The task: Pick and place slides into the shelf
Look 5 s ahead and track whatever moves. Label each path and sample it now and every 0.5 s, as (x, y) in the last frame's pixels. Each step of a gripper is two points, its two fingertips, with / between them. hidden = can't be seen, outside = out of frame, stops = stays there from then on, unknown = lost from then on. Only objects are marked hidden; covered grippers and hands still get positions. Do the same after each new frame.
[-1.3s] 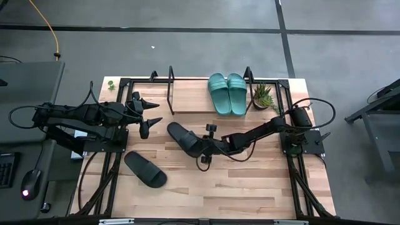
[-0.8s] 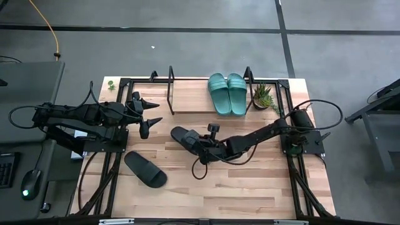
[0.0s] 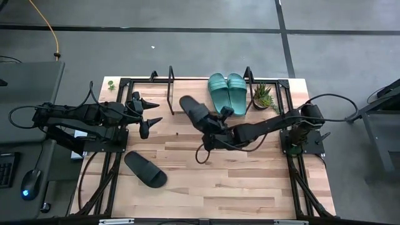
black slide sandal: (198, 115) (199, 109) (201, 103) (202, 97) stops
robot's left gripper: (160, 106)/(163, 117) (160, 106)/(163, 117) (160, 106)/(163, 118) (160, 106)/(163, 118) (160, 106)/(163, 118) (160, 106)/(163, 118) (160, 106)/(163, 118) (159, 107)/(162, 118) (147, 104)/(150, 115) stops
robot's right gripper: (208, 114)/(208, 114) (211, 101)/(211, 101) (209, 100)/(209, 100) (210, 99)/(210, 99) (209, 101)/(209, 101) (206, 104)/(208, 102) (203, 105)/(208, 100) (191, 114)/(195, 107) (181, 142)/(182, 133) (173, 165)/(172, 156) (168, 171)/(167, 162)

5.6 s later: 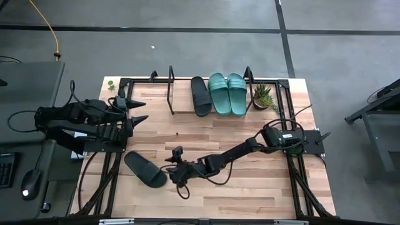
black slide sandal: (146, 169) (146, 169) (146, 169) (146, 169) (146, 169) (146, 169) (146, 169) (147, 171) (151, 170) (157, 163) (160, 162)
robot's left gripper: (147, 105)/(149, 116) (147, 112)/(150, 123) (150, 125)/(152, 135) (150, 141)/(151, 149) (148, 151)/(148, 159) (148, 160)/(148, 168) (151, 168)/(153, 176) (153, 170)/(153, 175) (156, 174)/(156, 175) (161, 170)/(161, 170) (164, 168)/(164, 168)
robot's right gripper: (166, 170)/(165, 161) (174, 155)/(173, 147) (181, 145)/(181, 136) (182, 142)/(183, 134) (183, 142)/(184, 134) (185, 146)/(185, 138) (188, 151)/(187, 142) (188, 155)/(188, 147) (188, 158)/(187, 149) (186, 177)/(183, 170) (184, 184)/(180, 179)

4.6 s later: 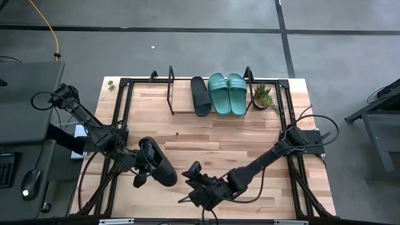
black slide sandal: (158, 162) (161, 162) (164, 162) (165, 162) (165, 161) (165, 160) (168, 157) (175, 151) (180, 140) (182, 126) (184, 113)
robot's left gripper: (162, 170)/(162, 170) (165, 166)/(165, 166) (169, 168)/(169, 168) (169, 169)/(169, 170) (169, 169)/(169, 169) (170, 166)/(170, 167) (170, 162)/(169, 165) (171, 146)/(171, 157) (167, 142)/(168, 153) (163, 139)/(164, 150) (160, 132)/(162, 143)
robot's right gripper: (186, 180)/(182, 173) (183, 183)/(179, 178) (183, 184)/(179, 180) (183, 183)/(179, 179) (179, 179)/(178, 177) (178, 178)/(178, 178) (178, 178)/(178, 178) (181, 172)/(181, 171) (184, 161)/(184, 161) (183, 146)/(183, 146) (191, 129)/(191, 129)

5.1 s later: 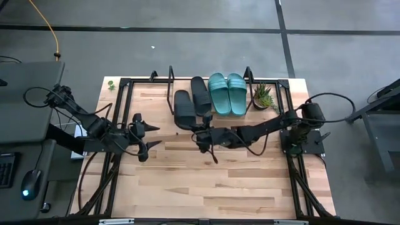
black slide sandal: (184, 111) (185, 101) (185, 92) (184, 91) (184, 93) (184, 94) (184, 94) stops
robot's left gripper: (160, 130)/(162, 141) (160, 125)/(162, 137) (159, 122)/(162, 133) stops
robot's right gripper: (190, 127)/(190, 127) (189, 114)/(189, 114) (190, 105)/(190, 105) (187, 105)/(187, 105) (189, 106)/(189, 106) (188, 106)/(188, 106) (188, 107)/(188, 105) (188, 109)/(188, 105) (188, 116)/(186, 107) (187, 120)/(185, 110) (182, 124)/(180, 115)

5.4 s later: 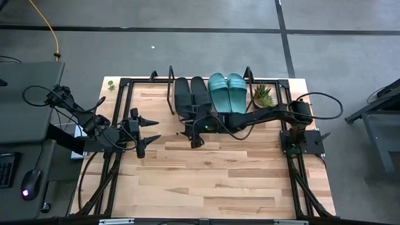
robot's left gripper: (159, 123)/(161, 135) (160, 126)/(161, 138) (163, 134)/(163, 146) (170, 130)/(171, 142) (168, 124)/(169, 135) (160, 119)/(162, 129) (160, 122)/(161, 132) (161, 117)/(163, 127) (161, 117)/(162, 127) (156, 115)/(158, 125) (155, 116)/(157, 125)
robot's right gripper: (180, 132)/(180, 121) (179, 145)/(179, 133) (180, 149)/(181, 138) (181, 151)/(180, 140) (187, 147)/(186, 136) (204, 134)/(204, 123) (231, 131)/(230, 119) (231, 129)/(231, 118) (233, 130)/(232, 119) (251, 129)/(250, 119) (252, 130)/(251, 120)

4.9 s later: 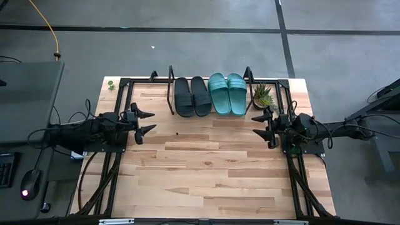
robot's right gripper: (252, 130)/(251, 119) (250, 128)/(250, 118) (247, 131)/(247, 121) (246, 135)/(246, 126) stops

